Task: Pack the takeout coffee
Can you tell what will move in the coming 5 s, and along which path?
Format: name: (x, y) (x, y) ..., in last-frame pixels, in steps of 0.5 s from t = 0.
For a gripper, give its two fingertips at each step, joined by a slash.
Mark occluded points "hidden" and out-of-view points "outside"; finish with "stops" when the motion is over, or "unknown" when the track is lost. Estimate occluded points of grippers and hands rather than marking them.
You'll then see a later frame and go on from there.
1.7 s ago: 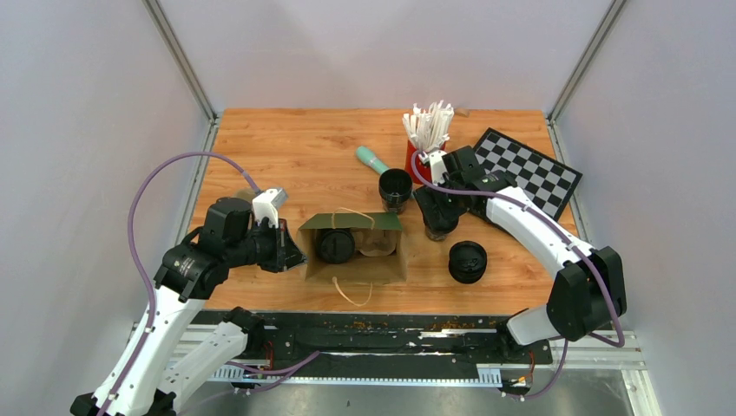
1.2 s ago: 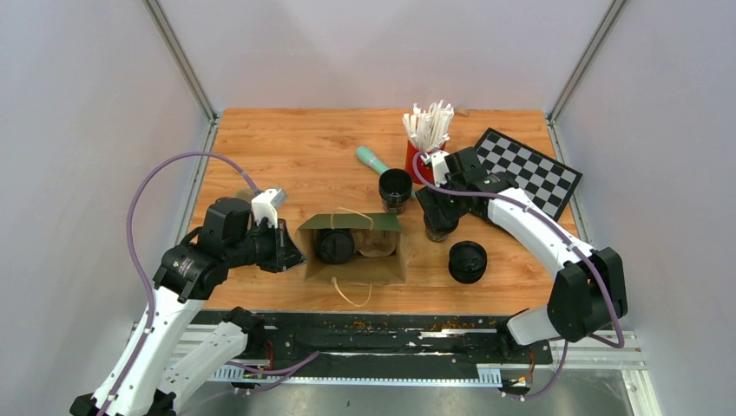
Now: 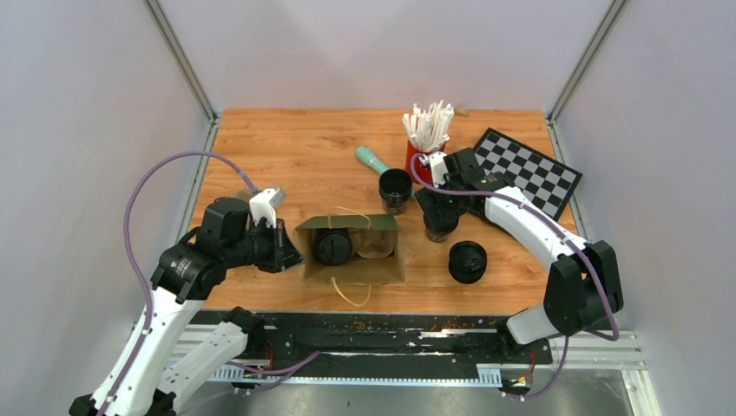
coffee cup with black lid: (439, 224) (439, 224) (441, 226) (446, 232) (441, 232) (423, 227) (383, 246) hidden (365, 249) stops
robot's right gripper: (429, 222)/(454, 207) (429, 221)/(451, 207) (431, 223)/(453, 210) (436, 233)/(459, 219) (439, 228)/(466, 211) (423, 230)/(448, 205) (387, 267)/(402, 229) (364, 271)/(368, 232) (368, 277)/(366, 242) (366, 272)/(363, 239) (371, 265)/(367, 233)

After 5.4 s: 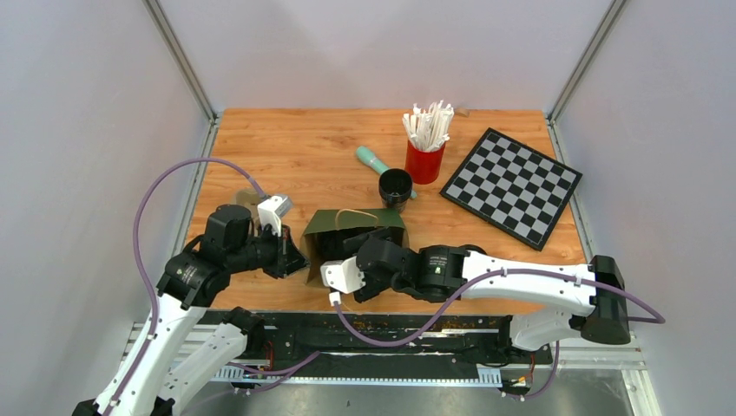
robot's right gripper: (372, 266)/(366, 235) (375, 267)/(369, 237) (373, 264)/(368, 234) (371, 263)/(366, 233) (372, 262)/(367, 232) (375, 258)/(371, 228) (377, 260)/(371, 231) (378, 258)/(371, 230) stops

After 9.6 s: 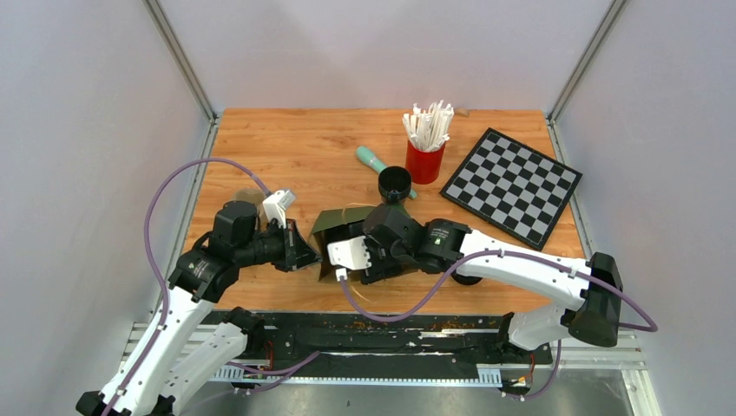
green paper bag: (365, 244) (363, 244) (362, 244) (356, 240) (355, 235) (350, 229) (345, 228) stops
coffee cup with black lid: hidden hidden hidden (374, 238) (373, 236) (365, 232) (359, 228) stops
robot's left gripper: (321, 257)/(321, 257) (321, 257)/(321, 257) (322, 255)/(322, 255) (321, 251)/(321, 251) (316, 247)/(316, 247) (308, 241)/(309, 240) (297, 234)/(308, 231) (277, 216)/(303, 214) (252, 233)/(287, 234) stops
robot's right gripper: (377, 260)/(371, 231) (374, 258)/(370, 231) (370, 246)/(369, 223) (376, 216)/(383, 193) (389, 187)/(404, 163) (398, 176)/(418, 155) (415, 168)/(440, 153) (438, 145)/(461, 138) (439, 132)/(458, 127) (432, 130)/(448, 125) (423, 130)/(436, 124)

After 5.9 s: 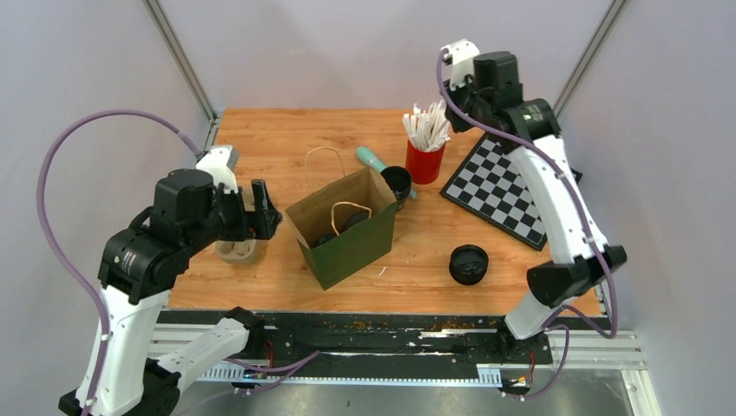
white wrapped straw: (440, 131) (413, 149) (369, 179) (343, 204) (340, 218) stops
robot's left gripper: (242, 215)/(280, 215) (242, 202)/(281, 203) (244, 198)/(282, 200) (241, 200)/(279, 202) (239, 202)/(277, 204) (238, 203)/(277, 205) (235, 208)/(273, 211) (232, 216)/(271, 219) stops
robot's right gripper: (449, 114)/(450, 114) (466, 136)/(467, 135) (405, 158)/(406, 158) (368, 173)/(369, 173) (355, 192)/(357, 191) (360, 163)/(370, 161) (403, 139)/(418, 132) (409, 137)/(420, 128) (404, 124)/(414, 116) (407, 131)/(417, 124) (407, 137)/(416, 130)

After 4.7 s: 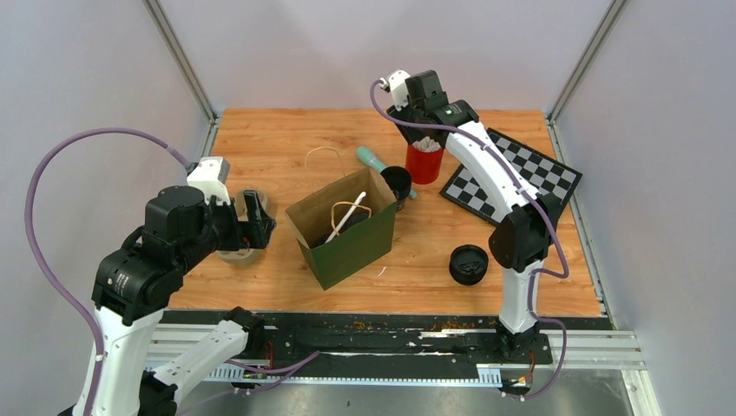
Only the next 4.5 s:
robot's right gripper: (408, 133)/(417, 126) (406, 140)/(414, 133) (408, 132)/(412, 129) (410, 129)/(412, 127) (410, 127)/(411, 127) (411, 122)/(412, 121) (414, 109)/(415, 108) (417, 122)/(422, 118) (440, 135)/(446, 131) (435, 136)/(440, 131)

